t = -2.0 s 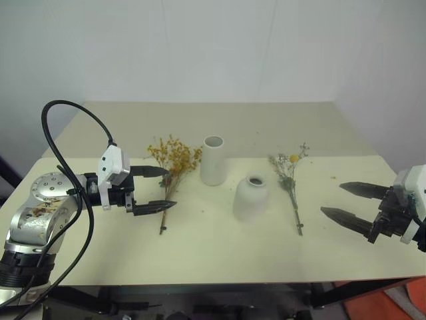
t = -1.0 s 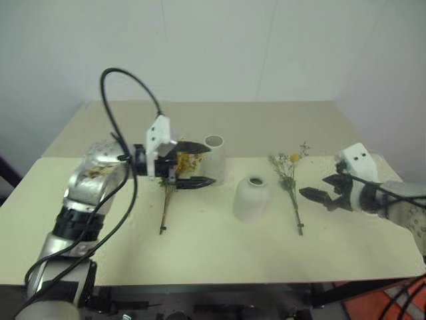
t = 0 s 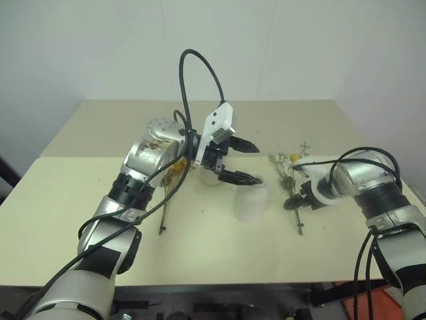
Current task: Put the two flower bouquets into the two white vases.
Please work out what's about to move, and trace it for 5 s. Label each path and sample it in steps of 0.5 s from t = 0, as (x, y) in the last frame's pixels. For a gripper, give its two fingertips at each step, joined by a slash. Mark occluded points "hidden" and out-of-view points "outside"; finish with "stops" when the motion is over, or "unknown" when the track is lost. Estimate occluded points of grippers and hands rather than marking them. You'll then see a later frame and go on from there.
mixed bouquet with pine cone: (290, 181) (286, 175) (325, 83) (314, 59) (286, 79) (278, 92) (263, 119) (252, 143) (257, 146) (262, 149) (266, 152)
left gripper: (260, 151)/(262, 182) (262, 152)/(263, 183) (251, 156)/(252, 185) (247, 164)/(248, 193) (244, 165)/(245, 193) (242, 166)/(243, 193) (241, 165)/(242, 193) (240, 165)/(240, 193) (213, 170)/(219, 195) (186, 175)/(197, 196) (164, 179)/(180, 197)
right gripper: (286, 203)/(283, 207) (291, 194)/(288, 198) (304, 121)/(301, 123) (286, 104)/(282, 106) (264, 130)/(260, 132) (260, 140)/(257, 143) (254, 156)/(248, 159) (260, 155)/(243, 167) (274, 145)/(258, 159) (288, 134)/(274, 152) (300, 125)/(286, 145)

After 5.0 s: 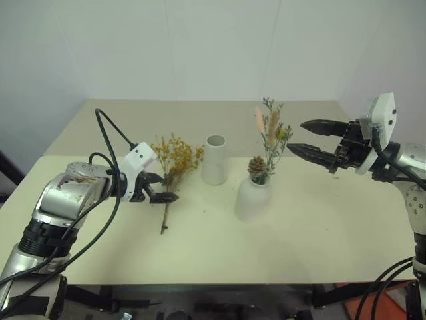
yellow flower bouquet: (172, 176) (172, 176) (169, 158) (166, 140) (180, 82) (195, 51) (213, 45) (217, 48) (218, 57) stops
left gripper: (164, 179)/(180, 197) (164, 194)/(174, 201) (158, 177)/(165, 182) (152, 159)/(157, 163) (168, 118)/(172, 120) (189, 85)/(194, 87) (211, 79)/(215, 81) (217, 81)/(221, 83) (219, 88)/(223, 90) (220, 90)/(224, 92) (222, 92)/(226, 94)
right gripper: (300, 125)/(286, 145) (311, 122)/(296, 141) (312, 117)/(297, 136) (313, 111)/(298, 130) (293, 109)/(280, 122) (281, 124)/(276, 138) (279, 124)/(274, 140) (278, 125)/(272, 142) (278, 125)/(271, 144) stops

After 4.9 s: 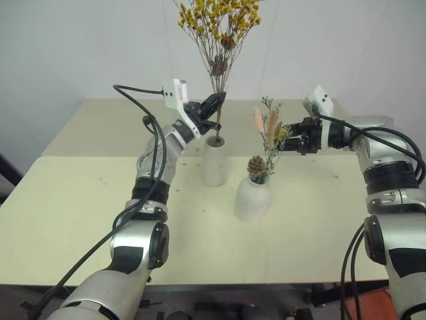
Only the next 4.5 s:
yellow flower bouquet: (219, 59) (219, 61) (227, 68) (224, 90) (208, 96) (200, 100) (205, 105) (222, 121) stops
left gripper: (222, 92)/(226, 94) (221, 92)/(225, 94) (223, 100)/(227, 102) (214, 104)/(232, 114) (201, 114)/(225, 123) (197, 119)/(220, 124) (207, 114)/(229, 119) (207, 128)/(227, 139) (194, 139)/(212, 156) (182, 149)/(196, 173)
right gripper: (277, 129)/(268, 146) (277, 128)/(268, 146) (277, 130)/(268, 148) (276, 131)/(267, 149) (275, 131)/(264, 148) (275, 131)/(263, 147) (277, 130)/(265, 147) (281, 133)/(270, 150) (298, 143)/(286, 159) (314, 153)/(301, 168)

